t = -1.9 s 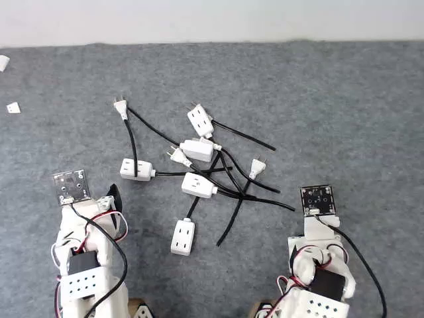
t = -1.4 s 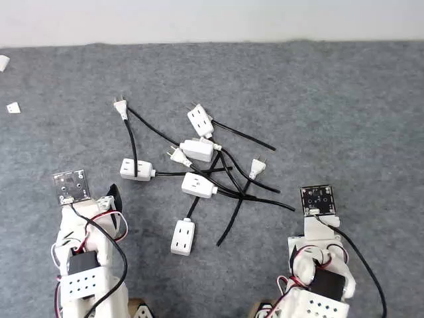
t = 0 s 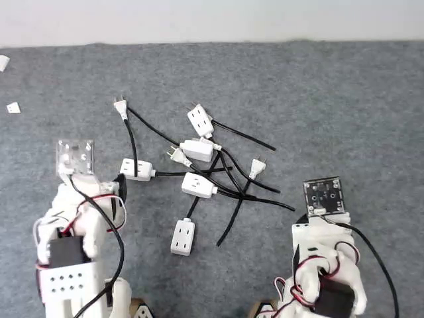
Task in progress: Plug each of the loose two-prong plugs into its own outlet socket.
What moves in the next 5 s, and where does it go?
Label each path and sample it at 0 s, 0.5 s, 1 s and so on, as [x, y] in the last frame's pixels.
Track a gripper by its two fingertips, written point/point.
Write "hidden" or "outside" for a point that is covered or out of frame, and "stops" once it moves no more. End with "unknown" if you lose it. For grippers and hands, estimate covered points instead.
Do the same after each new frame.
white outlet socket with black cord: [185, 229] [185, 229] [185, 229] [185, 229] [185, 229] [190, 229] [171, 221] [166, 217] [168, 208] [171, 200] [171, 200]
left gripper: [103, 187]/[123, 174] [117, 198]/[137, 189] [133, 209]/[155, 206] [149, 221]/[174, 223] [166, 232]/[193, 240] [175, 233]/[196, 241] [157, 223]/[179, 231] [151, 219]/[174, 225] [153, 216]/[184, 221] [151, 216]/[203, 217] [147, 220]/[205, 213]
right gripper: [314, 216]/[304, 216] [320, 216]/[311, 215] [322, 217]/[312, 216] [320, 220]/[311, 219] [318, 223]/[309, 221] [318, 223]/[309, 222] [318, 223]/[309, 222] [309, 223]/[300, 223] stops

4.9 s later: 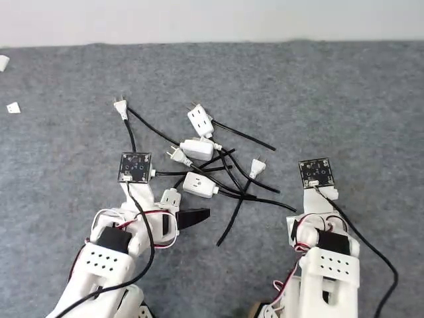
white outlet socket with black cord: [171, 200] [171, 200] [172, 199] [172, 197] [173, 196] [173, 196] [173, 198] [176, 209] [178, 219] [180, 227] [180, 227]
white socket block with centre screw: [209, 187] [209, 187] [209, 187] [209, 187] [209, 187] [209, 187] [210, 188] [214, 189] [218, 190] stops
left gripper: [146, 220]/[210, 213] [148, 220]/[185, 213] [147, 215]/[183, 216] [147, 210]/[180, 219] [146, 205]/[178, 222] [152, 203]/[181, 218] [158, 203]/[184, 216] [161, 215]/[189, 225] [164, 226]/[194, 234] [164, 235]/[203, 242] [136, 225]/[193, 220]

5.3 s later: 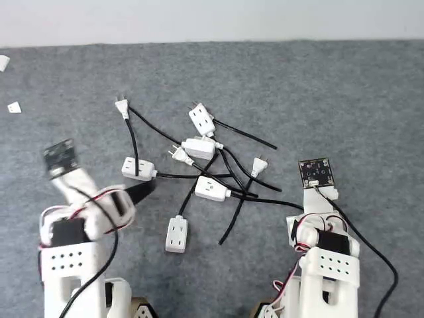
white two-prong plug with black cord: [246, 191] [246, 191] [246, 191] [247, 191] [247, 192] [246, 194] [244, 198] [244, 200] [244, 200] [245, 200] [248, 200]
left gripper: [103, 215]/[156, 184] [85, 221]/[128, 181] [78, 215]/[127, 180] stops
right gripper: [308, 223]/[299, 223] [298, 204]/[288, 205] [268, 202]/[256, 205] [251, 205]/[237, 211] [248, 206]/[234, 212] [245, 207]/[235, 212] [249, 208]/[240, 212] [255, 209]/[244, 215] [258, 213]/[244, 221] [253, 218]/[242, 225] [256, 218]/[249, 222]

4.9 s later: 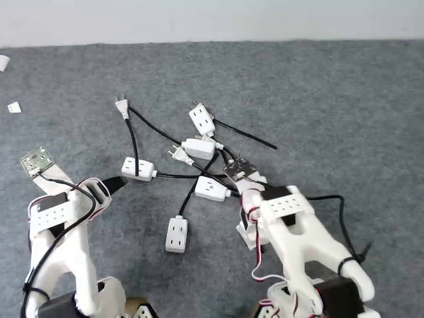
white two-prong plug with black cord: [249, 200] [244, 199] [301, 203] [327, 195] [340, 194] [340, 195] [341, 197] [342, 198] [342, 196] [344, 187] [343, 195]
right gripper: [255, 219]/[248, 223] [258, 215]/[252, 220] [316, 201]/[311, 206] [349, 184]/[342, 184] [378, 176]/[370, 172] [379, 176]/[367, 168] [352, 183]/[336, 172] [341, 194]/[326, 183] [336, 203]/[323, 193] [335, 200]/[324, 191] [346, 212]/[332, 196]

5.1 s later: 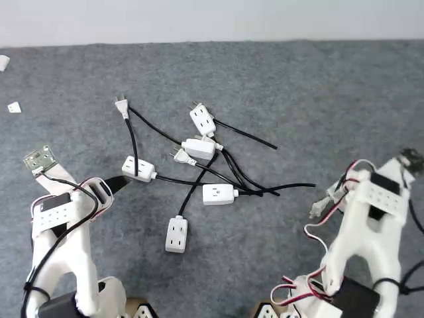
white two-prong plug with black cord: [343, 196] [344, 196] [344, 195] [344, 195] [343, 192] hidden [319, 184] [280, 180] [226, 175] [171, 170] [161, 178]
left gripper: [79, 211]/[132, 178] [79, 211]/[132, 178] [79, 211]/[132, 178] [79, 211]/[132, 178] [79, 211]/[132, 178] [79, 211]/[132, 178] [79, 211]/[132, 178] [82, 216]/[135, 190] [85, 221]/[138, 207] [89, 227]/[142, 223] [98, 229]/[138, 234]
right gripper: [347, 213]/[333, 197] [340, 212]/[325, 196] [335, 212]/[325, 192] [334, 206]/[326, 192] [328, 204]/[321, 194] [326, 204]/[317, 197] [325, 197]/[316, 195] [292, 194]/[284, 195] [247, 193]/[239, 197] [202, 192]/[195, 198] [187, 199]/[181, 206]

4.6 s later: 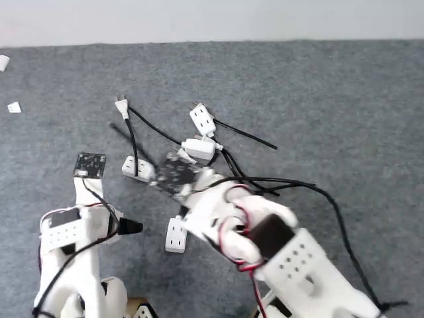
white outlet socket with black cord: [180, 227] [180, 227] [180, 227] [180, 227] [180, 227] [180, 227] [180, 227] [180, 227] [179, 227] [178, 227] [180, 213]
white two-prong plug with black cord: [157, 168] [162, 182] [165, 191] [162, 191] [167, 199] [179, 185] [192, 179] [220, 162] stops
left gripper: [89, 229]/[143, 227] [100, 230]/[136, 236] [109, 231]/[131, 244] [111, 230]/[132, 244] [119, 229]/[137, 243] [117, 223]/[142, 230] [125, 217]/[149, 211] [144, 225]/[173, 221] [152, 228]/[191, 225] [164, 233]/[185, 240] [167, 217]/[187, 225]
right gripper: [189, 192]/[184, 199] [187, 202]/[180, 208] [184, 208]/[177, 214] [181, 206]/[174, 212] [179, 212]/[173, 218] [187, 202]/[180, 207] [195, 196]/[186, 198] [219, 182]/[211, 183] stops

